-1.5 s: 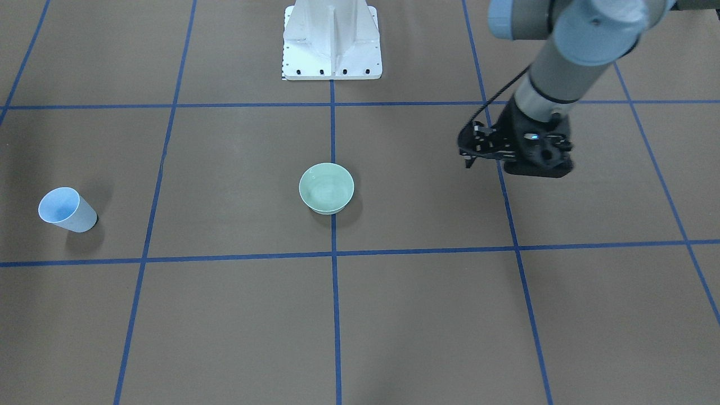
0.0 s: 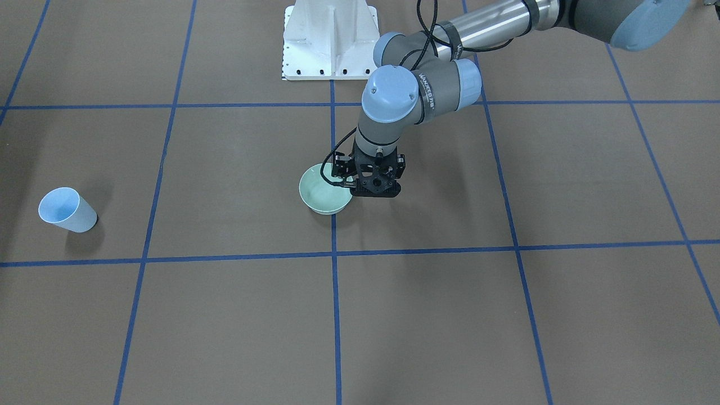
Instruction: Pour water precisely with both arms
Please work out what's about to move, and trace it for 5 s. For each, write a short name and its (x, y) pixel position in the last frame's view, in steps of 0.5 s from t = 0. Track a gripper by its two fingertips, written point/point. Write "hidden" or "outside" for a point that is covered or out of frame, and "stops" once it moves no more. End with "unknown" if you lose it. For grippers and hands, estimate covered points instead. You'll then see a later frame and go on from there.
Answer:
light green bowl: (326, 188) (326, 188) (326, 188) (329, 190) (332, 192) (379, 192) (456, 192) (518, 185) (565, 179) (576, 181) (586, 183)
robot's left gripper: (382, 181)/(345, 178) (369, 182)/(347, 180) (358, 189)/(348, 189) (348, 190)/(347, 190) (350, 189)/(349, 189) (390, 194)/(389, 194) (479, 195)/(478, 195) (552, 189)/(551, 189) (592, 179)/(591, 179) (605, 177)/(604, 177) (608, 184)/(607, 184)

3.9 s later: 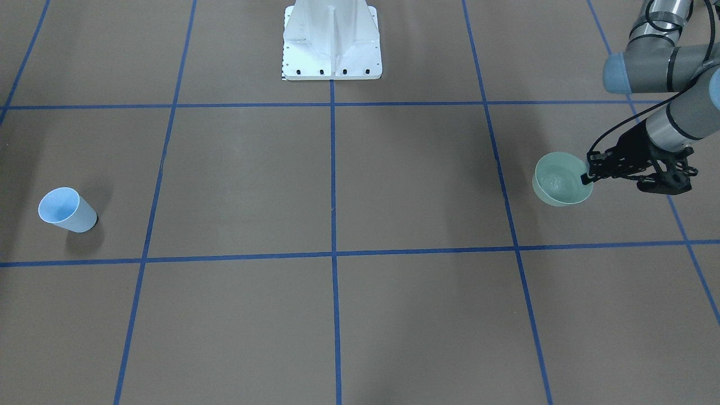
light green bowl: (562, 179) (573, 181) (583, 183) (588, 185) stops
robot's left gripper: (584, 181)/(583, 181) (603, 176)/(602, 176) (607, 182)/(607, 182) (611, 185)/(604, 185) (617, 187)/(599, 186) (664, 189)/(628, 184) outside/(688, 179) outside outside outside outside

